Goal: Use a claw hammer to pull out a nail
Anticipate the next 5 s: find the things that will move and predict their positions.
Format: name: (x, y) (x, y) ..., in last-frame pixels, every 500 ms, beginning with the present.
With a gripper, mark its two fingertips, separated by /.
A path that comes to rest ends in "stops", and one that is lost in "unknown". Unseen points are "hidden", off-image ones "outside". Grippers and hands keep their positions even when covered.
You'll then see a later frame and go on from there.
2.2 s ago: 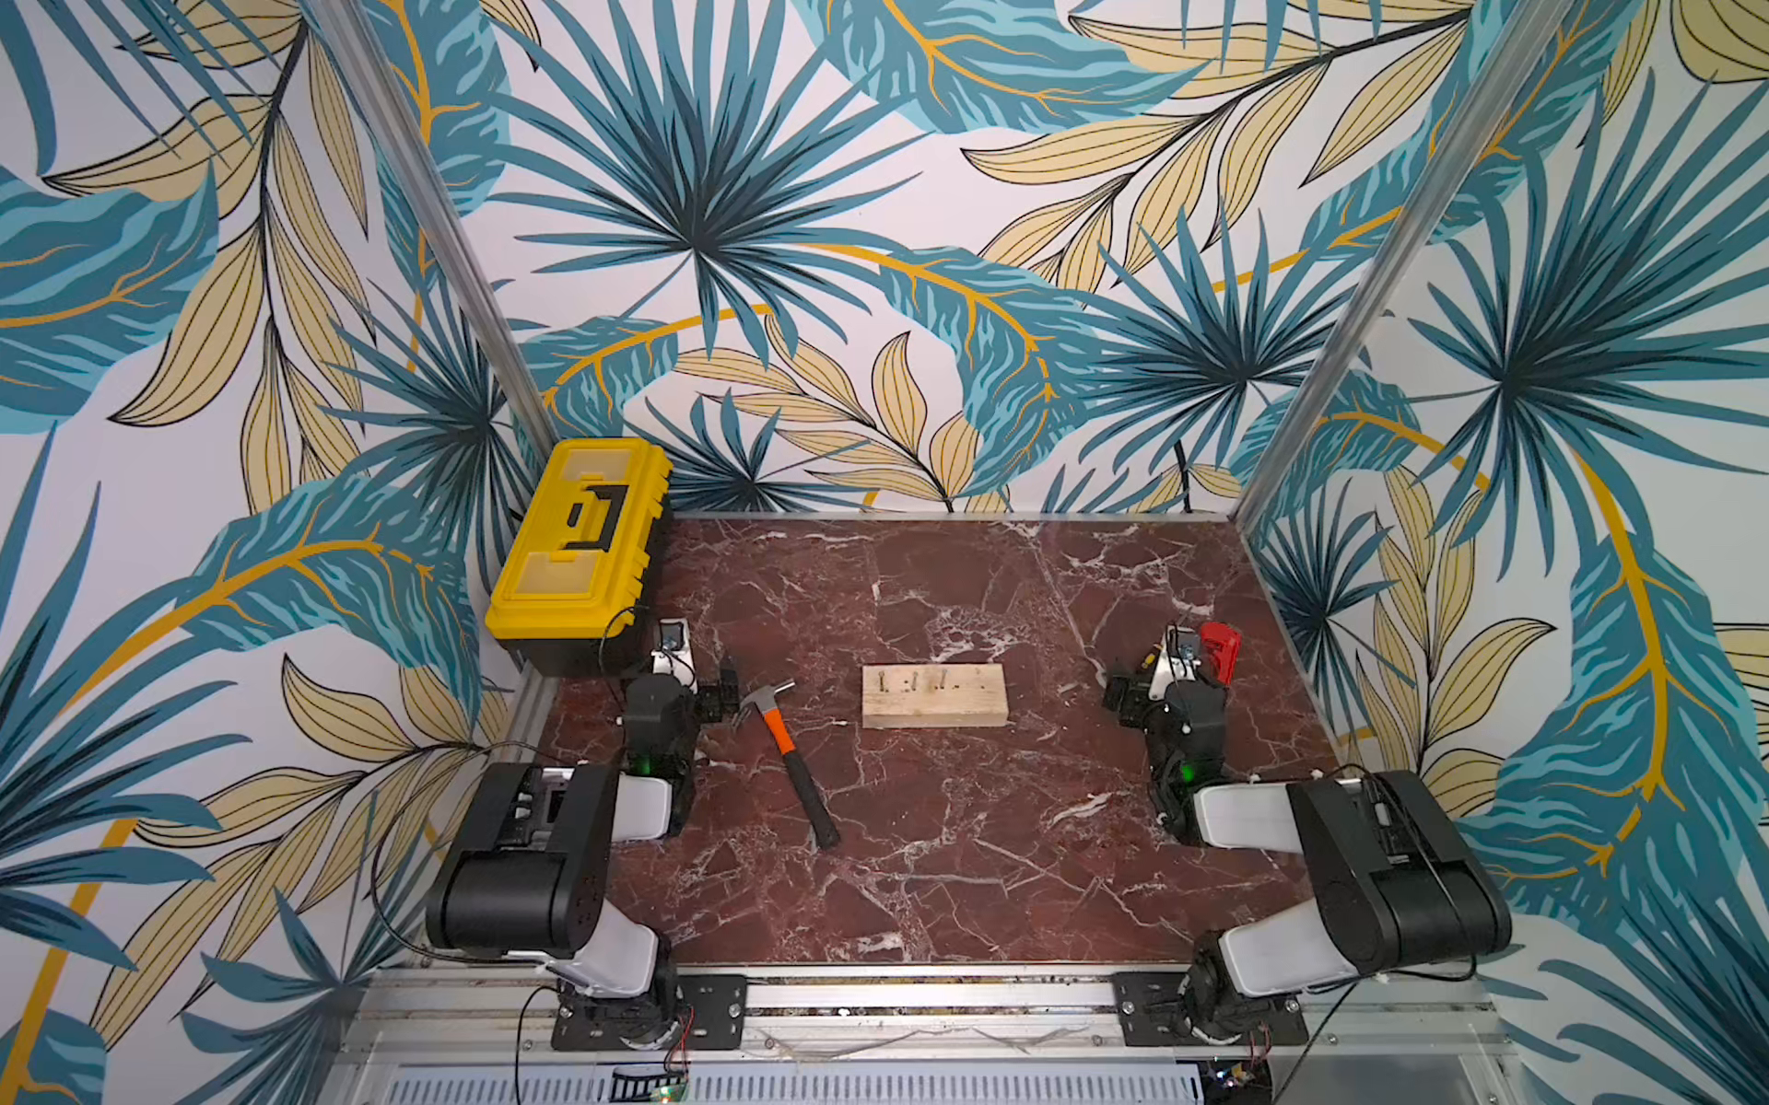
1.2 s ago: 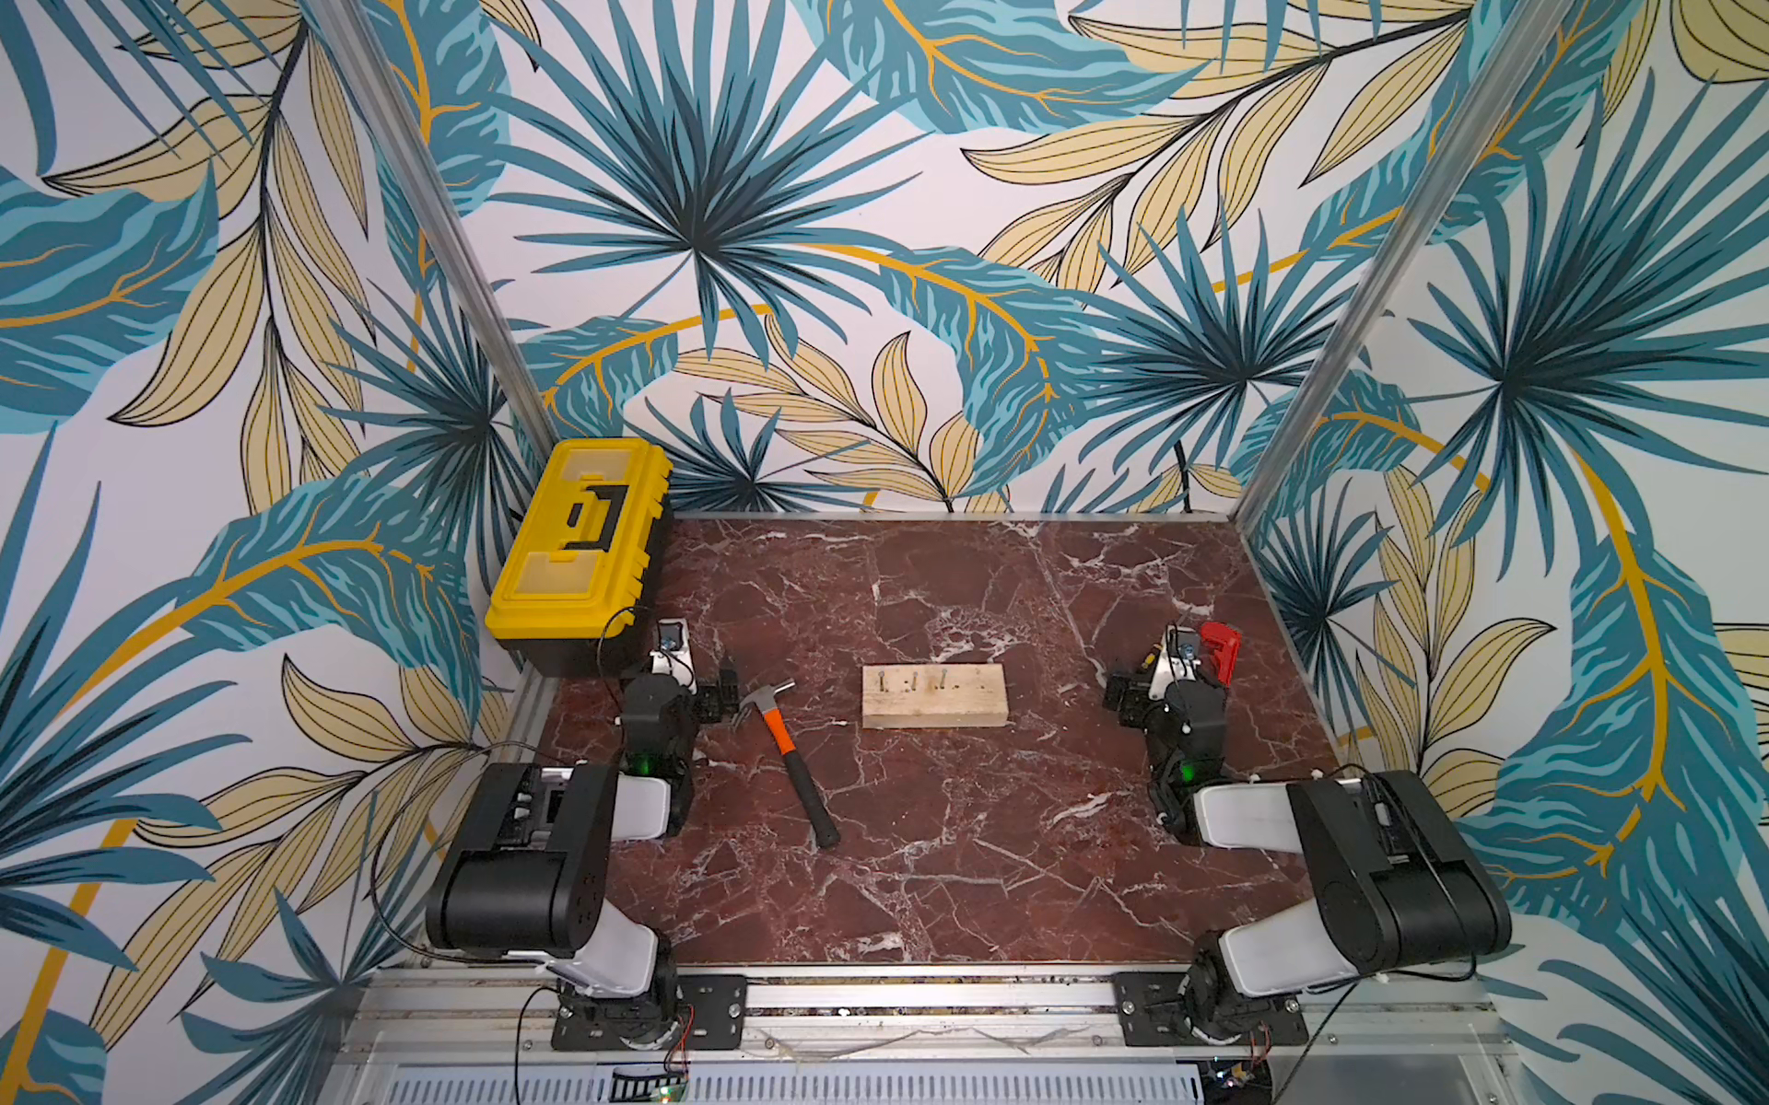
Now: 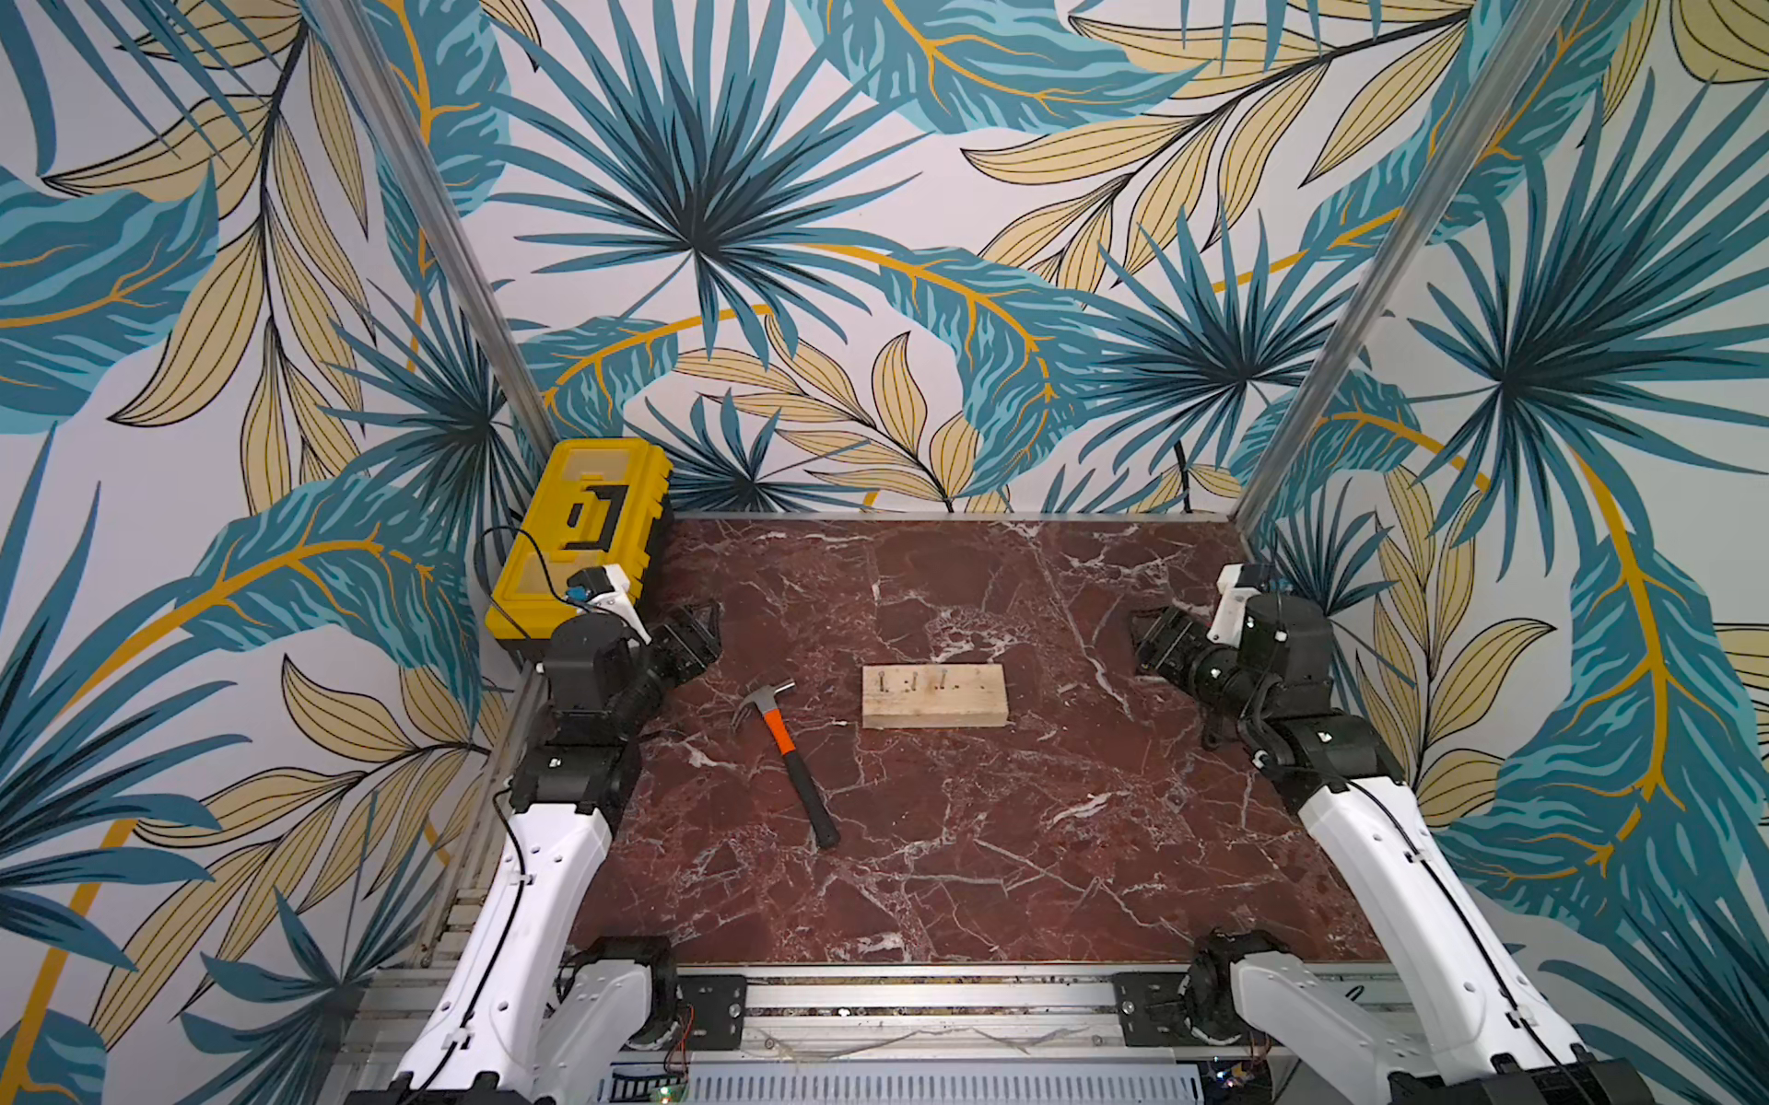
orange and black claw hammer: (793, 765) (793, 765) (793, 765) (793, 765) (793, 765) (793, 765) (795, 763) (794, 747) (819, 738) (859, 742) (896, 747)
left gripper: (719, 646)/(716, 602) (755, 721)/(740, 687) (788, 745)/(750, 730) (798, 735)/(748, 739) (802, 721)/(752, 738) (795, 725)/(761, 740) (789, 729)/(767, 740) (790, 712)/(771, 723) (818, 694)/(799, 705) (857, 695)/(838, 707) (891, 700)/(871, 713)
right gripper: (1133, 660)/(1131, 613) (1076, 712)/(1072, 683) (1032, 736)/(1032, 710) (1025, 745)/(1025, 717) (1028, 749)/(1028, 718) (1030, 749)/(1030, 718) (1035, 751)/(1035, 720) (1036, 751)/(1036, 721) (1005, 739)/(1005, 712) (950, 734)/(953, 710) (898, 738)/(903, 713)

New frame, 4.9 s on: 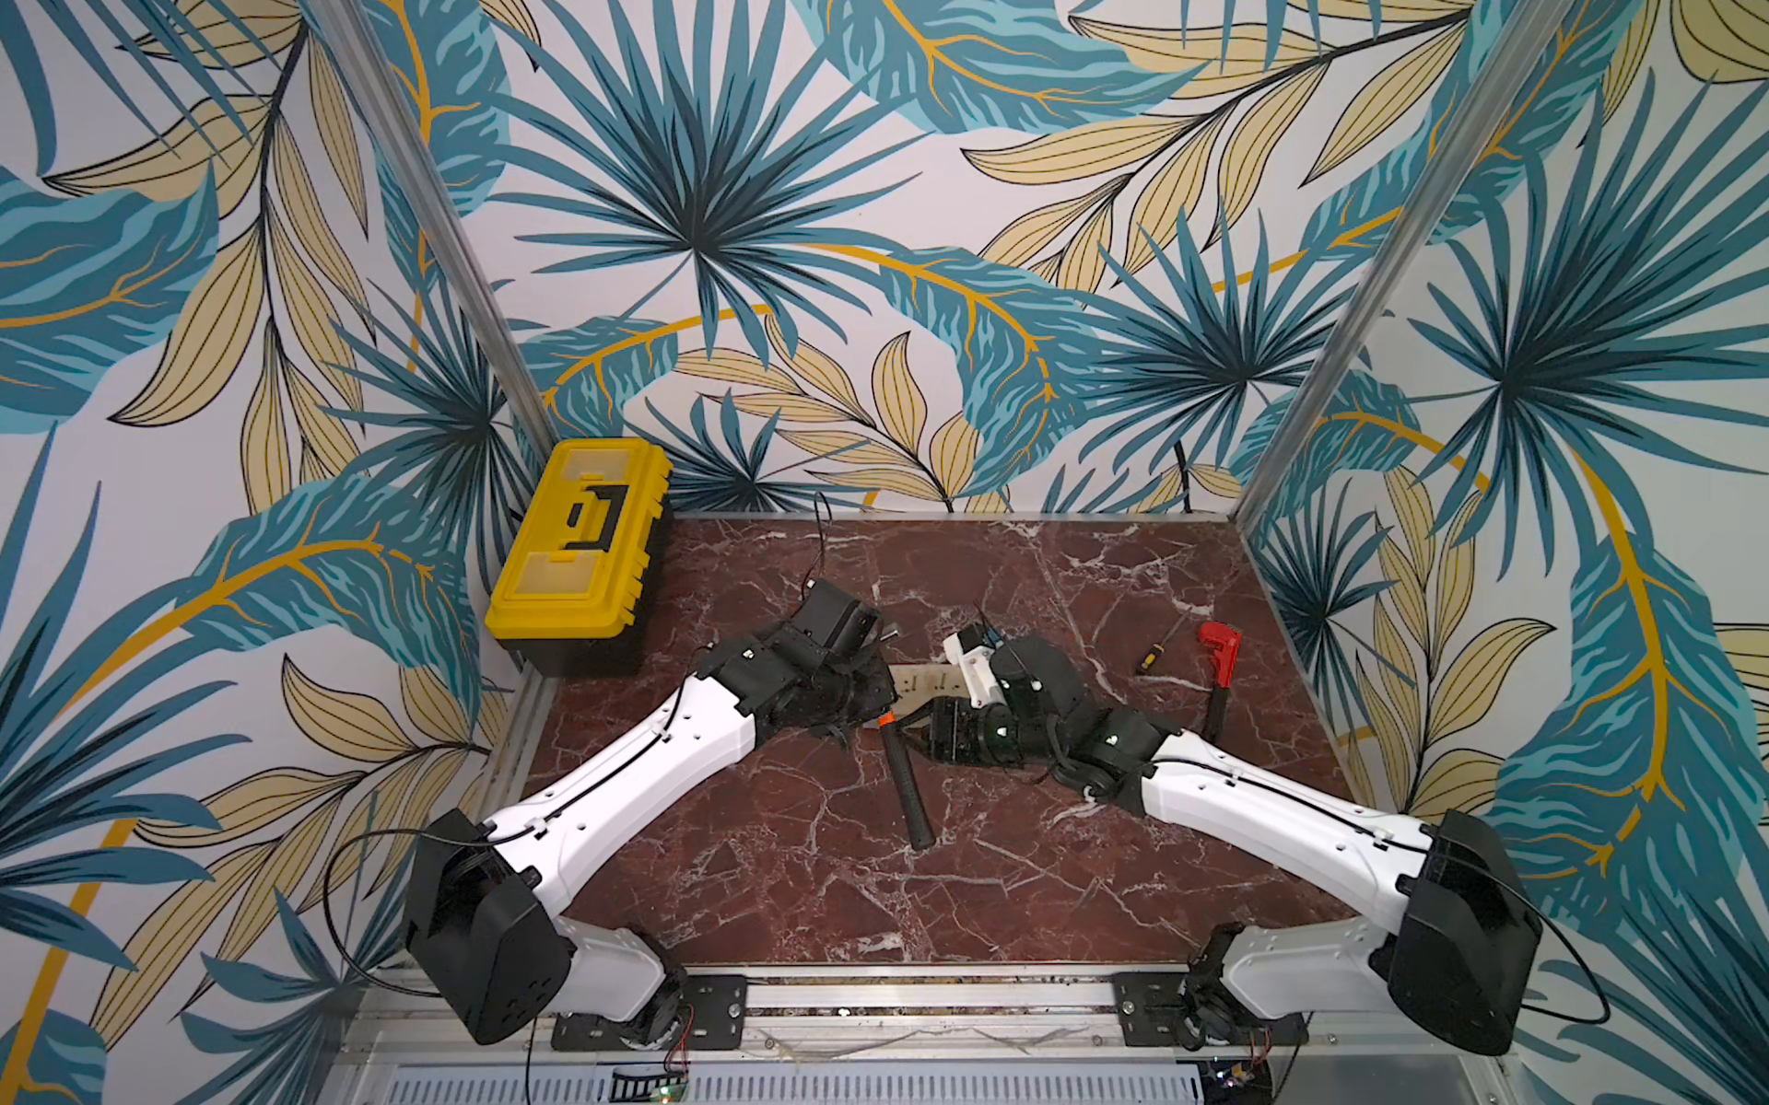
orange and black claw hammer: (895, 751) (900, 731) (904, 710) (926, 721) (948, 732) (955, 708) (958, 690) (957, 681) (950, 675) (932, 665) (912, 654)
left gripper: (890, 704)/(871, 718) (893, 681)/(872, 692) (895, 657)/(874, 666) (894, 646)/(879, 637) (893, 635)/(884, 608) (915, 641)/(904, 639) (927, 642)/(913, 656) (924, 639)/(908, 653) (914, 629)/(896, 645) (899, 621)/(879, 630) (883, 614)/(861, 612)
right gripper: (898, 738)/(904, 713) (896, 739)/(901, 715) (893, 740)/(898, 718) (920, 746)/(933, 727) (948, 751)/(967, 735) (960, 743)/(983, 724) (971, 733)/(995, 714) (980, 723)/(1002, 704) (981, 721)/(1003, 702) (978, 725)/(989, 695) (974, 730)/(972, 686)

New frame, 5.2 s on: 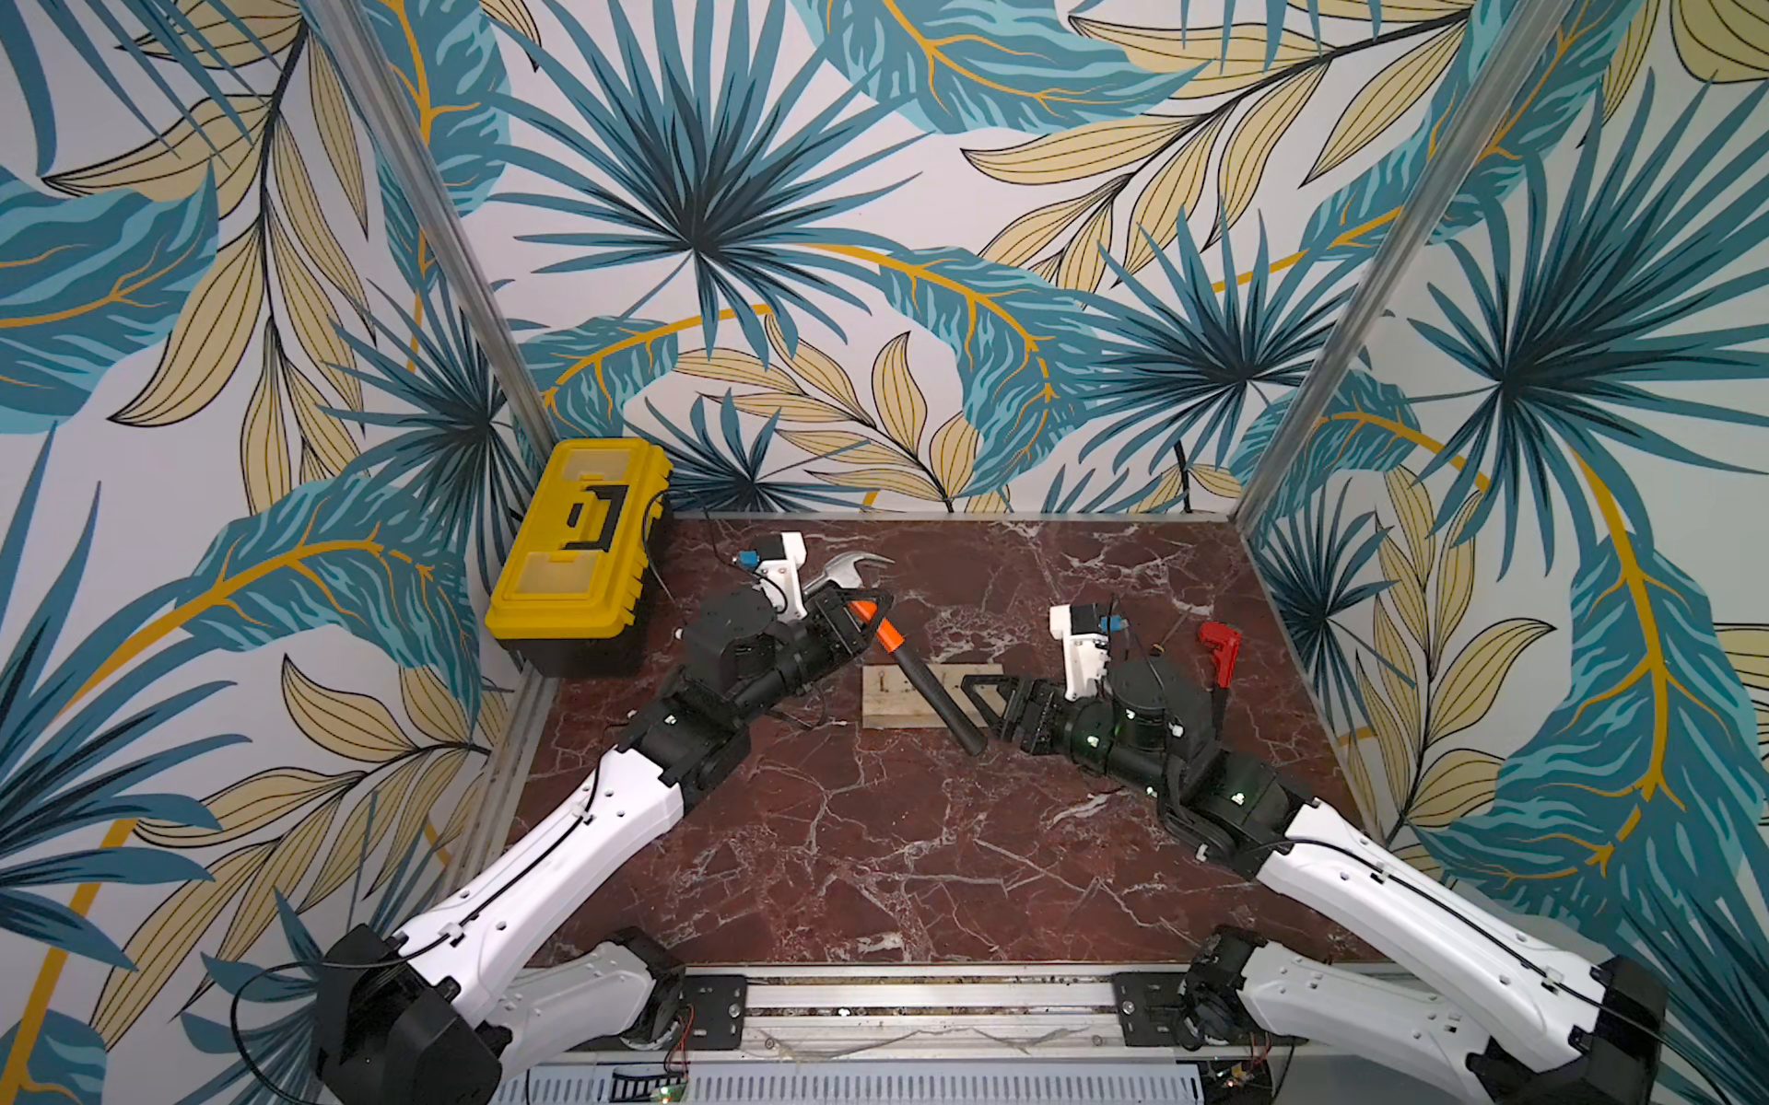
orange and black claw hammer: (904, 649) (899, 643) (894, 637) (893, 635) (909, 648) (925, 661) (932, 675) (933, 685) (926, 686) (906, 677) (896, 655)
left gripper: (876, 611)/(854, 605) (871, 601)/(849, 594) (866, 591)/(844, 583) (862, 586)/(841, 576) (861, 601)/(847, 582) (860, 616)/(852, 589) (865, 627)/(857, 605) (870, 632)/(858, 618) (862, 631)/(850, 617) (842, 634)/(829, 618) (824, 634)/(813, 615)
right gripper: (973, 732)/(965, 682) (965, 727)/(958, 678) (957, 722)/(951, 674) (954, 718)/(949, 673) (969, 720)/(964, 679) (984, 721)/(980, 685) (985, 721)/(984, 692) (982, 721)/(981, 695) (993, 703)/(989, 678) (1017, 680)/(1012, 657) (1011, 680)/(1007, 653)

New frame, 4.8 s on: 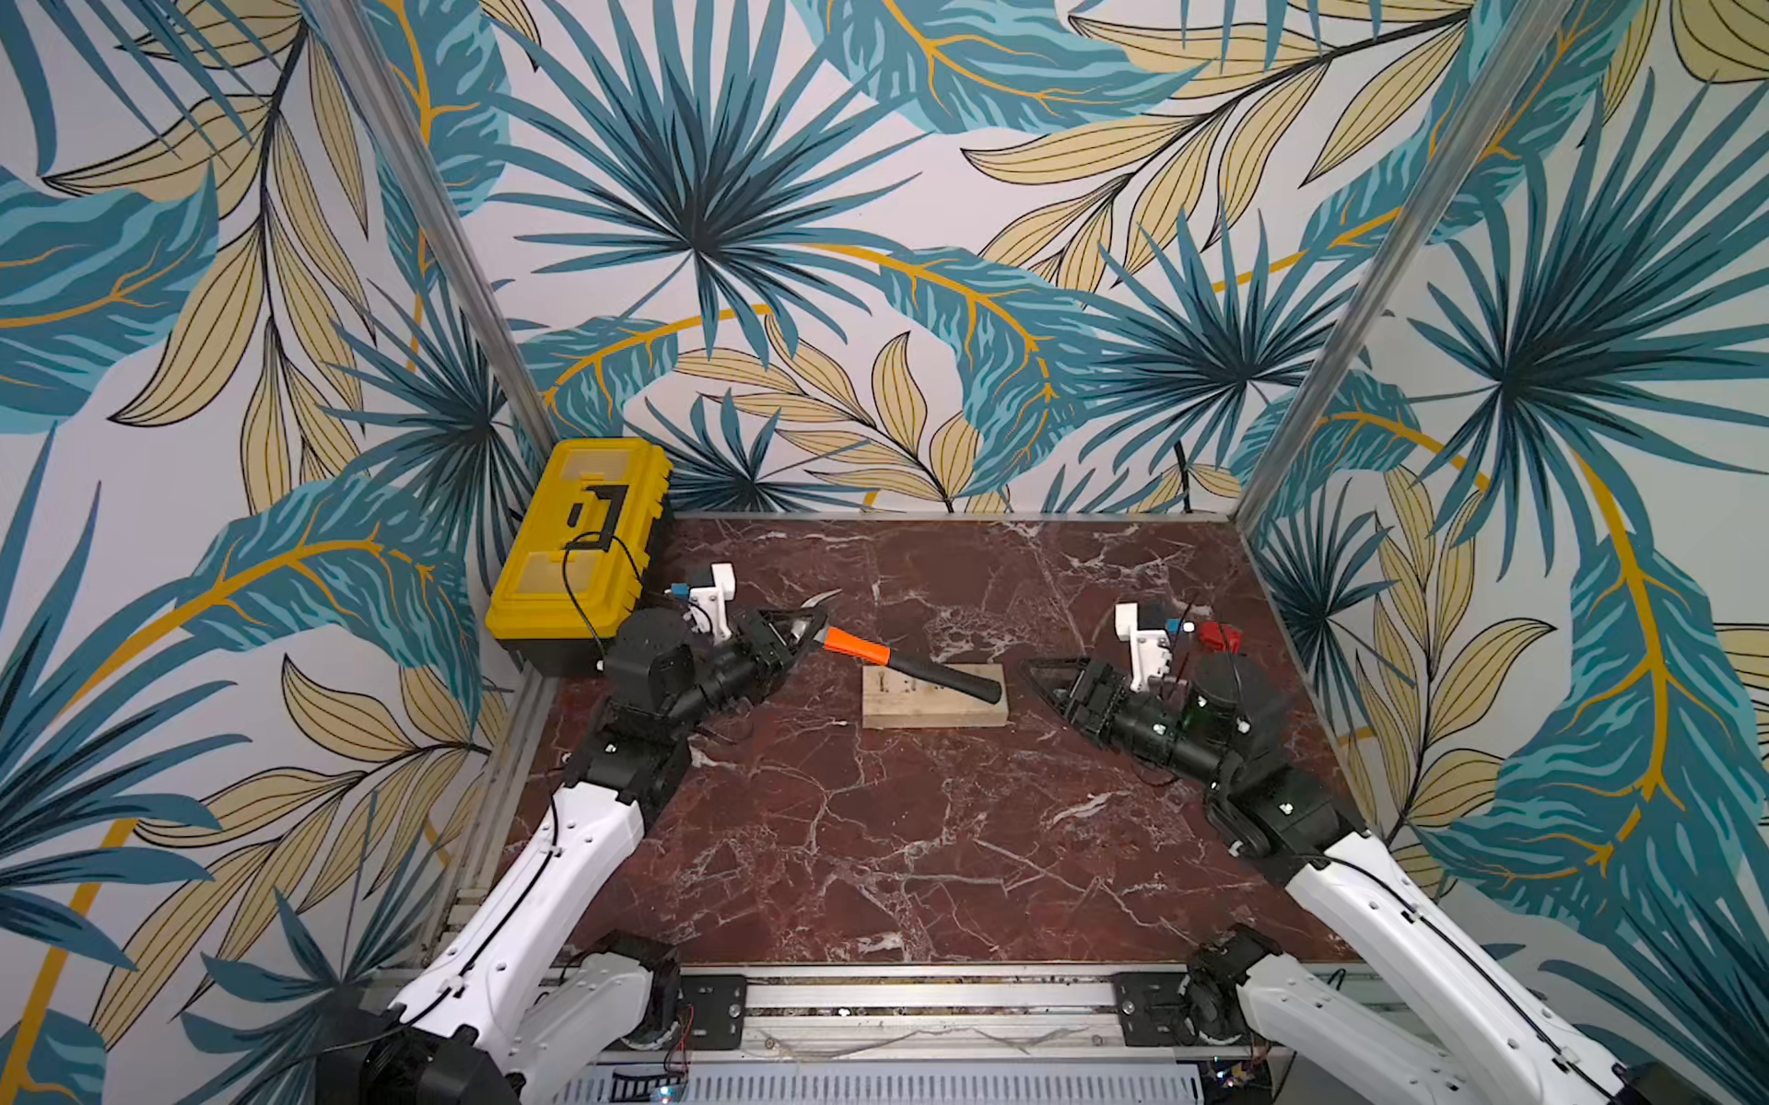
orange and black claw hammer: (893, 660) (901, 646) (904, 636) (904, 629) (904, 627) (906, 632) (909, 638) (981, 681) (1031, 713) (1035, 717) (1023, 692)
left gripper: (824, 635)/(813, 616) (824, 633)/(813, 613) (823, 624)/(814, 605) (821, 618)/(813, 599) (821, 616)/(813, 597) (824, 629)/(823, 599) (826, 644)/(835, 602) (825, 657)/(829, 627) (839, 658)/(843, 632) (854, 643)/(858, 619) (867, 633)/(875, 611)
right gripper: (1034, 685)/(1028, 660) (976, 671)/(976, 641) (968, 653)/(969, 623) (972, 644)/(973, 615) (976, 644)/(978, 619) (980, 646)/(982, 621) (984, 649)/(987, 624) (1032, 681)/(1033, 655) (1061, 706)/(1063, 675) (1063, 708)/(1063, 678) (1059, 689)/(1062, 659)

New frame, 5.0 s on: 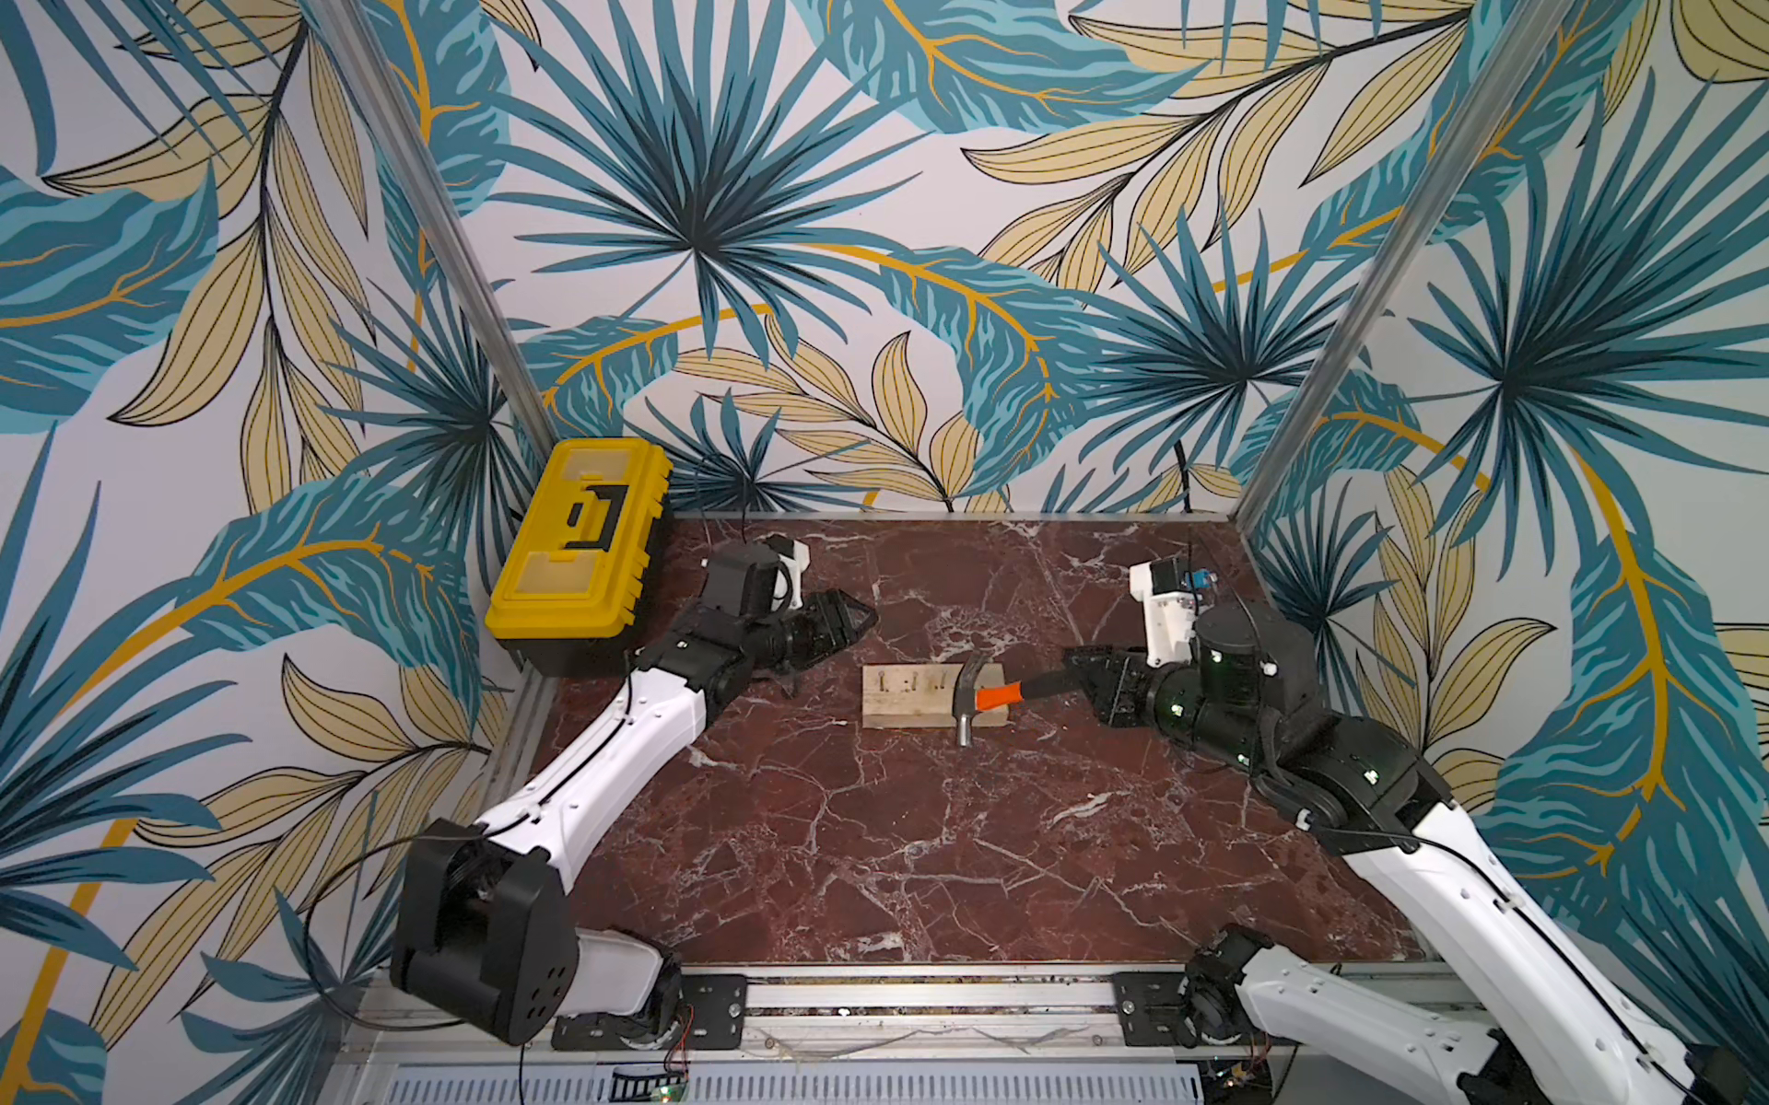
left gripper: (868, 633)/(876, 611) (889, 649)/(894, 627) (892, 633)/(900, 611) (887, 643)/(912, 623) (877, 677)/(911, 664) (877, 677)/(909, 661) (882, 678)/(910, 655) (884, 709)/(911, 674) (885, 724)/(907, 685) stops
right gripper: (1059, 688)/(1061, 657) (1053, 671)/(1055, 643) (1064, 680)/(1066, 653) (1078, 691)/(1078, 663) (1076, 691)/(1076, 663) (1066, 685)/(1066, 658) (1057, 680)/(1056, 652) (1052, 678)/(1047, 651) (1046, 672)/(1037, 648) (1037, 664)/(1026, 643) (1024, 653)/(1007, 637)

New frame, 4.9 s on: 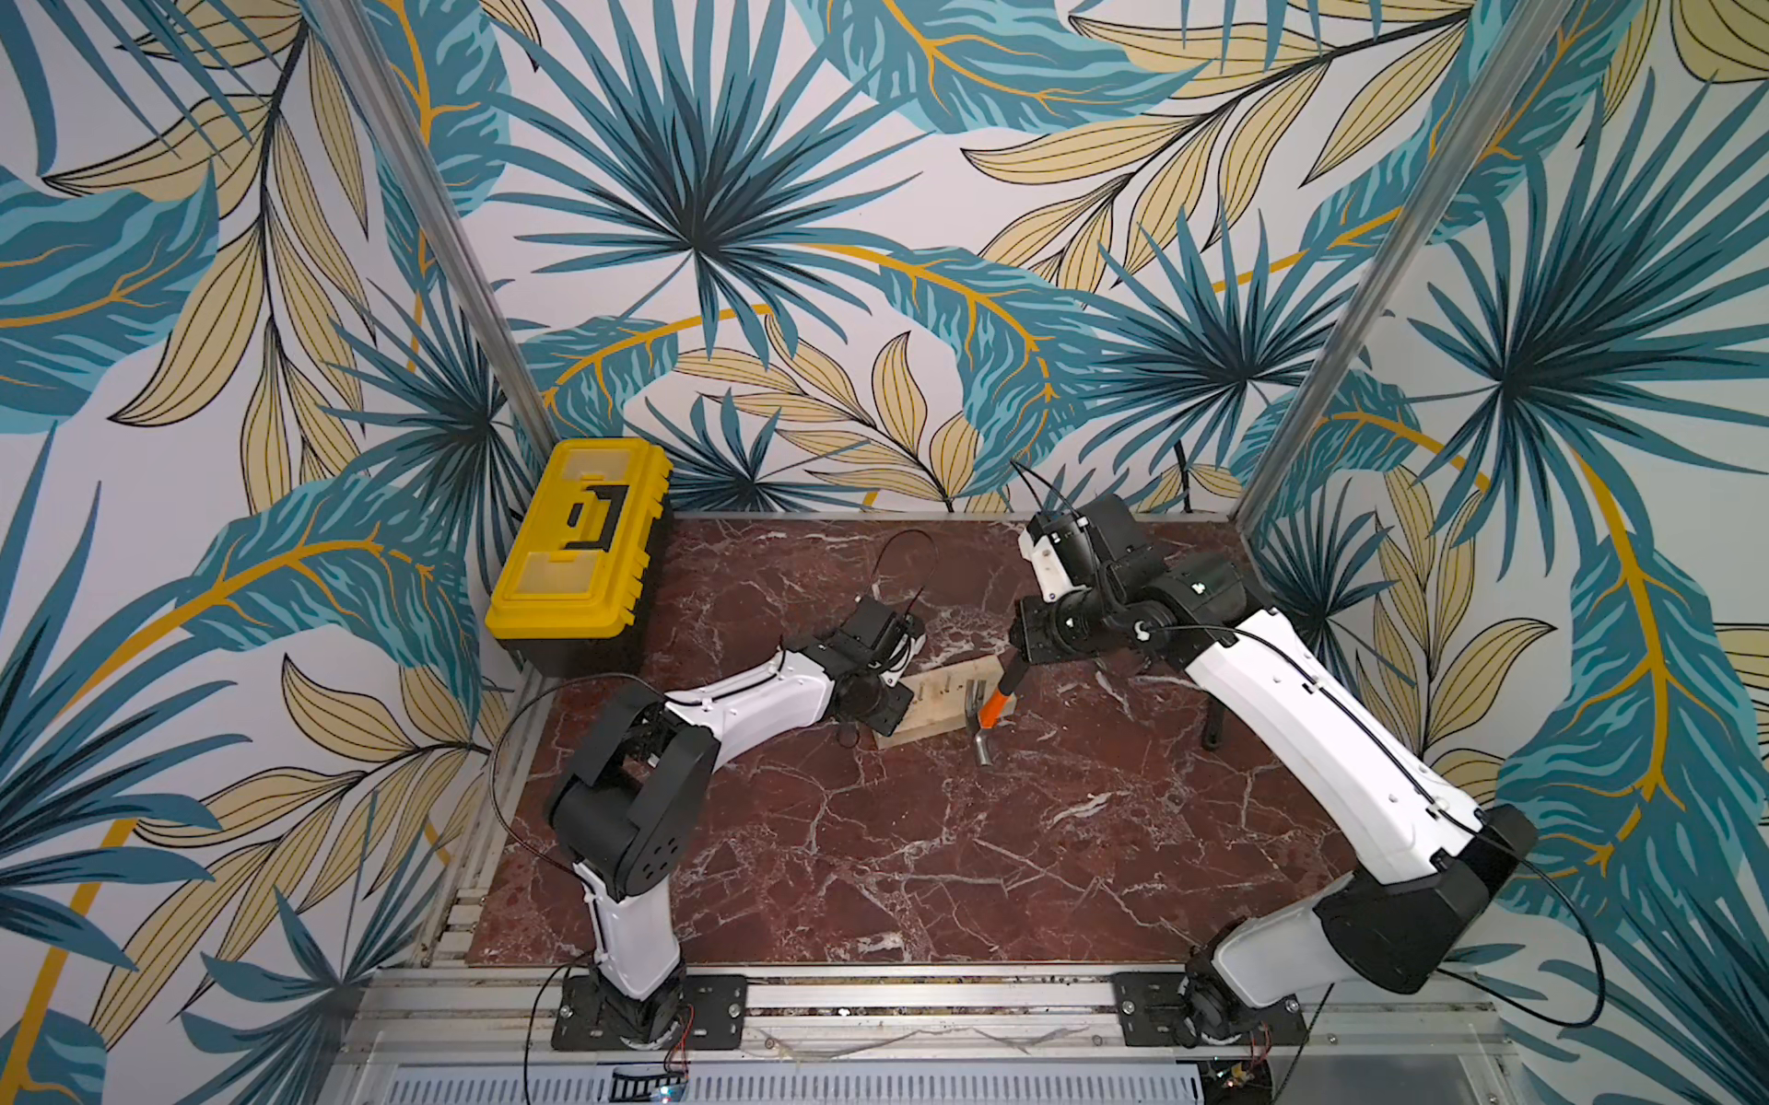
right gripper: (1025, 655)/(1009, 638) (1012, 642)/(994, 631) (1002, 634)/(983, 625) (994, 631)/(975, 622) (992, 630)/(973, 622) (992, 630)/(973, 622) (990, 632)/(971, 624) (990, 637)/(969, 628) (990, 642)/(968, 634) stops

